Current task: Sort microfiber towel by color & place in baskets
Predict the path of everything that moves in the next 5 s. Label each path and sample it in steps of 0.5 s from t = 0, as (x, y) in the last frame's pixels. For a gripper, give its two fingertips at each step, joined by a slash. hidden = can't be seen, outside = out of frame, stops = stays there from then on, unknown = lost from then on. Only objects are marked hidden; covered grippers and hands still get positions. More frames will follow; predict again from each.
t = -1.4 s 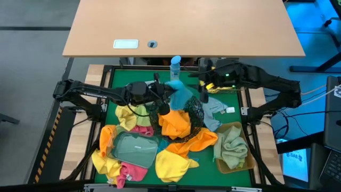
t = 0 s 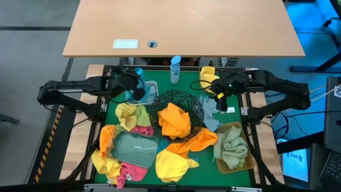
teal microfiber towel: (136, 85) (138, 88) (139, 90) (141, 92) stops
robot's left gripper: (141, 76)/(141, 76) (144, 89)/(144, 89) (140, 97)/(140, 97) (140, 96)/(142, 98) (144, 97)/(146, 101) (150, 91)/(152, 94) (147, 88)/(150, 91) (139, 94)/(141, 97) (141, 94)/(144, 97) (139, 94)/(141, 96) (139, 97)/(142, 100)
robot's right gripper: (208, 97)/(209, 90) (209, 98)/(209, 90) (209, 98)/(209, 91) (209, 99)/(209, 92) (210, 101)/(211, 93) (211, 108)/(211, 101) stops

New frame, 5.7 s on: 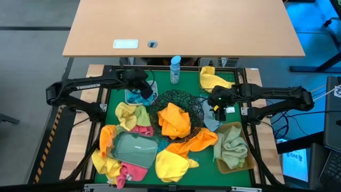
robot's left gripper: (147, 84)/(150, 87) (146, 92)/(148, 95) (146, 90)/(149, 93) (146, 86)/(148, 89) (148, 88)/(150, 92) stops
robot's right gripper: (210, 110)/(210, 104) (210, 110)/(210, 104) (211, 110)/(211, 103) (215, 109)/(216, 103) (217, 117)/(218, 111) (219, 125)/(218, 119) (219, 130)/(218, 124) (219, 129)/(218, 123) (219, 128)/(218, 124) (219, 126)/(219, 126) (217, 115)/(217, 115)

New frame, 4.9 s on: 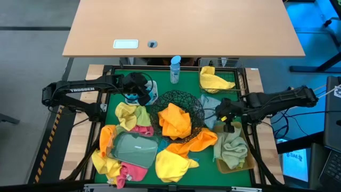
pale blue microfiber towel: (212, 110) (213, 108) (208, 108) (203, 109) (199, 109) (199, 109) (199, 109) (199, 110) (196, 111) (192, 109) (190, 107)
robot's left gripper: (148, 88)/(150, 91) (155, 83)/(157, 86) (166, 81)/(166, 86) (169, 87)/(169, 92) (174, 87)/(174, 92) (178, 92)/(179, 97) (179, 91)/(180, 100) (189, 94)/(189, 103) (190, 100)/(190, 110) (190, 100)/(190, 110) (190, 98)/(190, 107)
robot's right gripper: (217, 119)/(217, 119) (214, 98)/(214, 98) (212, 87)/(212, 87) (210, 86)/(210, 86) (207, 87)/(207, 87) (207, 87)/(207, 87) (207, 87)/(207, 87) (207, 87)/(207, 87) (192, 89)/(192, 89) (177, 85)/(177, 85) (172, 87)/(172, 87)

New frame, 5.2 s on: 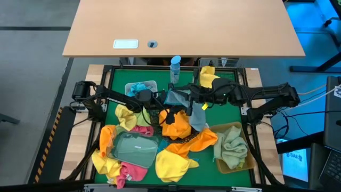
pale blue microfiber towel: (189, 107) (189, 105) (190, 105) (178, 93) (151, 75) (134, 65) (135, 63) (144, 65) (136, 65) (136, 71) (140, 80)
robot's left gripper: (190, 98)/(190, 105) (190, 102)/(190, 102) (190, 102)/(190, 102) (180, 87)/(180, 87) (154, 70)/(154, 70) (131, 57)/(131, 57) (133, 48)/(133, 48) (144, 51)/(144, 51) (132, 51)/(132, 51) (134, 60)/(134, 60) (145, 72)/(146, 73)
robot's right gripper: (172, 89)/(172, 89) (173, 86)/(173, 86) (179, 86)/(180, 80) (197, 85)/(199, 76) (203, 91)/(205, 84) (197, 101)/(198, 94) (191, 112)/(192, 105) stops

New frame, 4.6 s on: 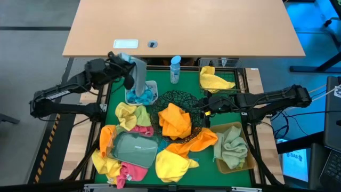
pale blue microfiber towel: (136, 72) (141, 82) (143, 89) (142, 92) stops
robot's left gripper: (137, 62)/(137, 62) (145, 75)/(145, 75) (146, 84)/(146, 85) (143, 93)/(143, 93) (142, 97)/(142, 97) (142, 96)/(142, 98) (143, 92)/(144, 96) (143, 93)/(144, 97) (145, 85)/(146, 88) (143, 70)/(146, 73) (141, 82)/(144, 84)

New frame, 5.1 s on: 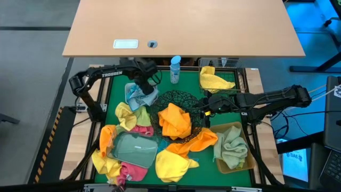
robot's left gripper: (142, 83)/(144, 86) (146, 89)/(148, 92) (147, 90)/(149, 94) (144, 87)/(145, 90) (145, 83)/(147, 86) (144, 84)/(145, 87) (141, 84)/(142, 87) (135, 97)/(136, 101) (136, 102)/(138, 105) (141, 96)/(142, 99) (138, 92)/(140, 95)

